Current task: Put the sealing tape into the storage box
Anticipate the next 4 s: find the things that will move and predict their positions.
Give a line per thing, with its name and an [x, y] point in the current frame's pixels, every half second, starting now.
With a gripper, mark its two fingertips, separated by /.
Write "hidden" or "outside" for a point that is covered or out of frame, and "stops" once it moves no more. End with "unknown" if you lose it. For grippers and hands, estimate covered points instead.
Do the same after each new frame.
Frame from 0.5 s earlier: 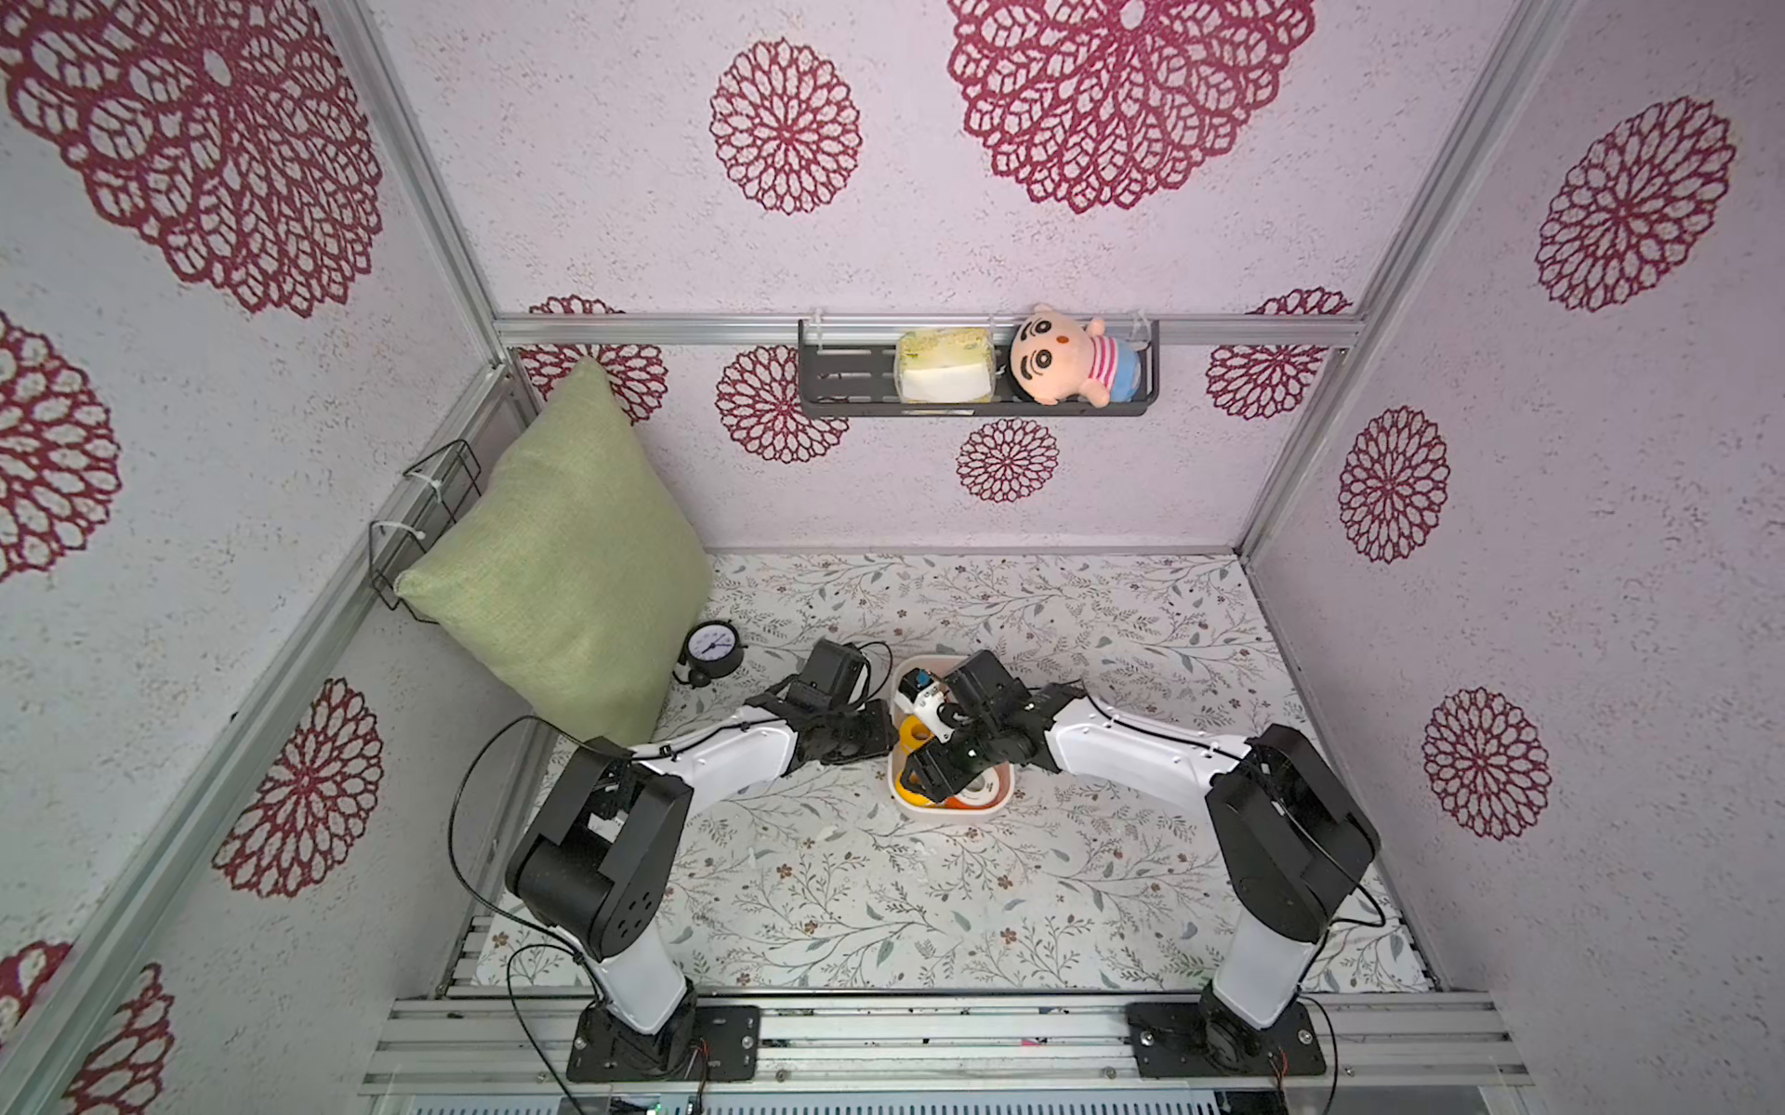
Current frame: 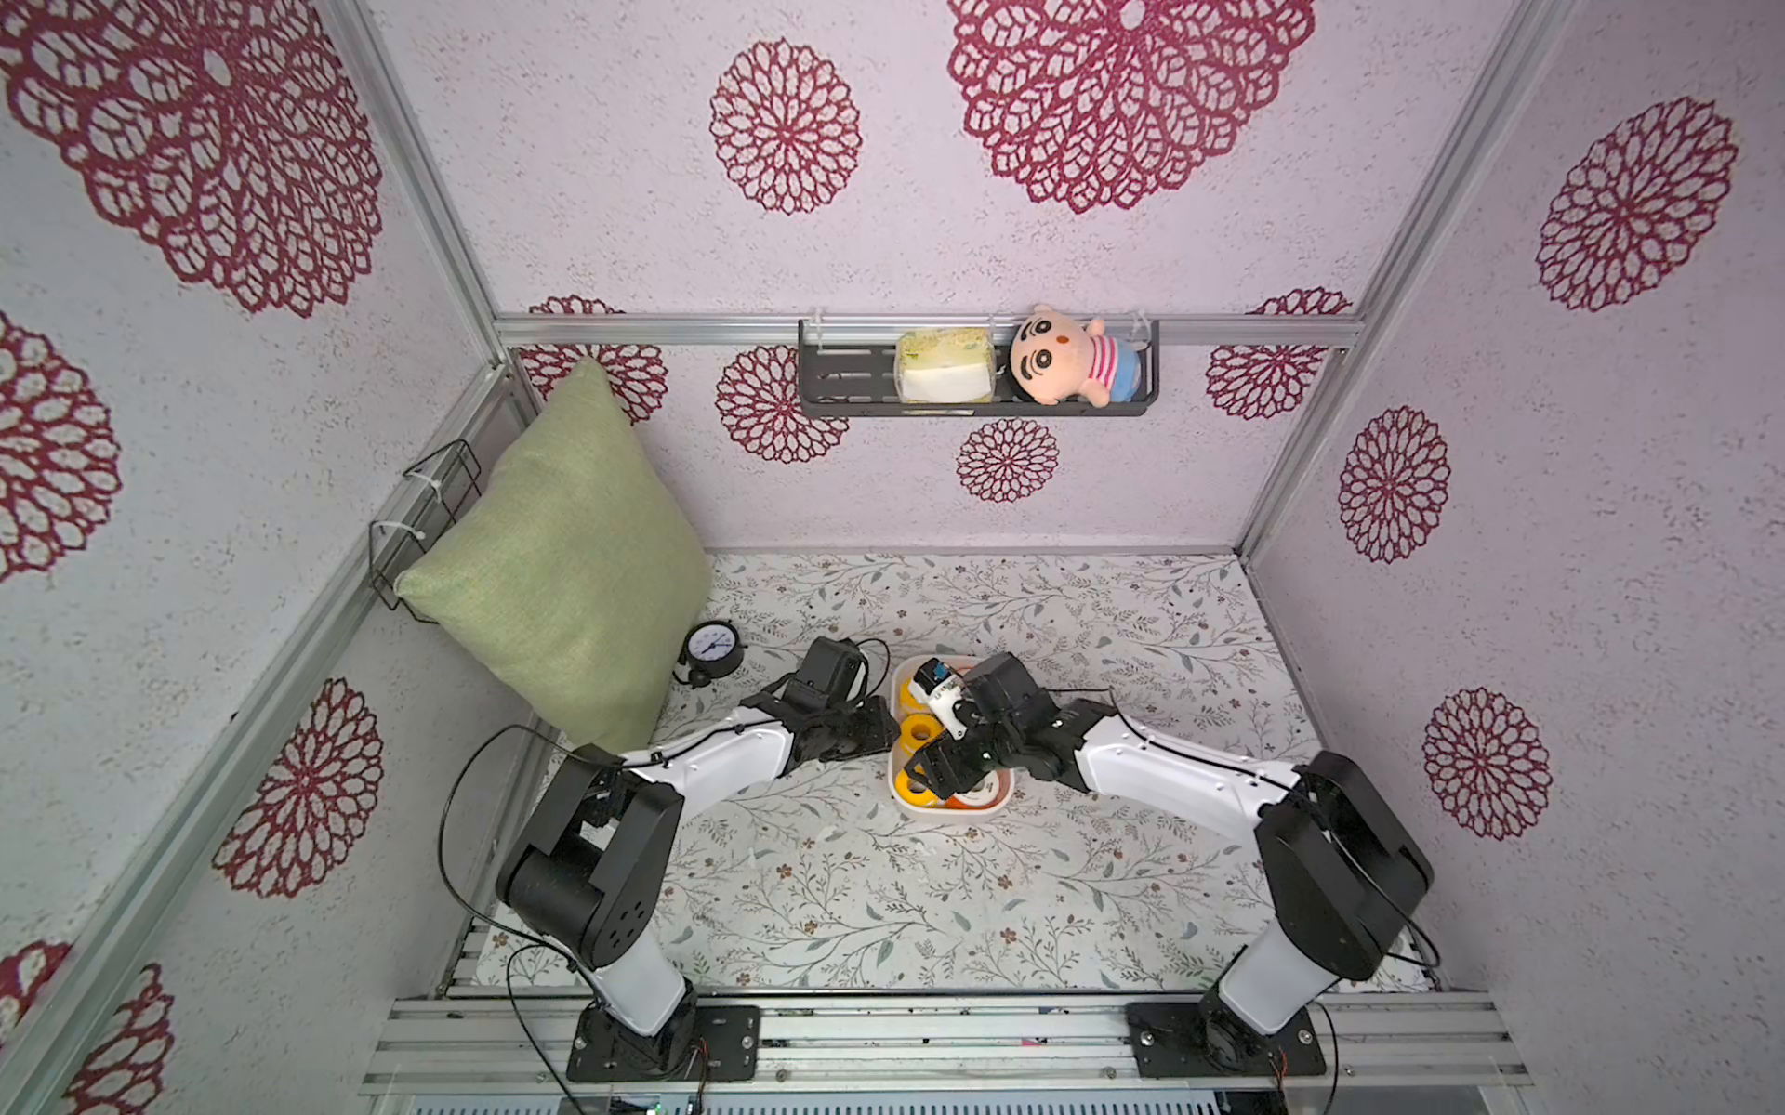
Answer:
robot's left gripper: [883, 736]/[901, 732] [835, 712]/[878, 705] [697, 694]/[772, 680] [626, 707]/[700, 688] [638, 692]/[708, 681] [640, 686]/[710, 678] [638, 692]/[708, 685] [627, 692]/[695, 679] [626, 692]/[694, 678]
robot's right gripper: [909, 770]/[945, 741] [983, 711]/[1042, 693] [1103, 685]/[1179, 695] [1163, 700]/[1239, 724] [1160, 697]/[1235, 715] [1148, 702]/[1221, 712] stops

